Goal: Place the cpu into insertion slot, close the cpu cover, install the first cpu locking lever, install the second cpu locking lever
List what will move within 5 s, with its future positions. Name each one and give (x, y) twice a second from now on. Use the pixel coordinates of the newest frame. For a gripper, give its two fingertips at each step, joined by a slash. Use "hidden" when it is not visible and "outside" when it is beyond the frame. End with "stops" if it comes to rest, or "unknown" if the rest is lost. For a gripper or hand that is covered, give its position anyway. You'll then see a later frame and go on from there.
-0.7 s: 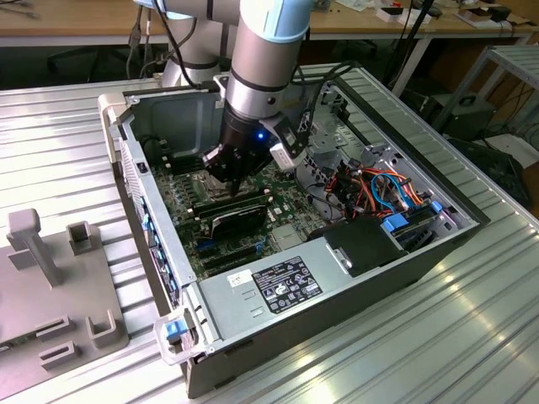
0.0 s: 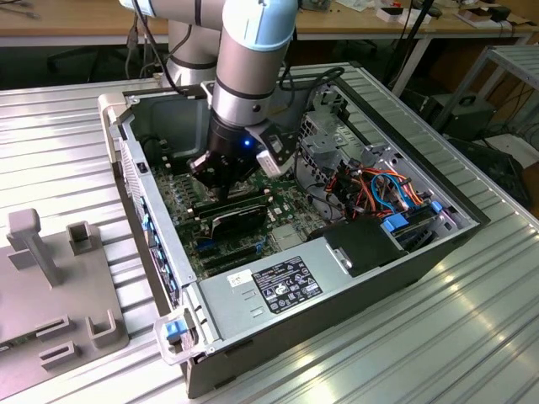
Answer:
gripper: (222, 197)/(221, 197) (216, 198)/(215, 198) (213, 198)/(213, 198) stops

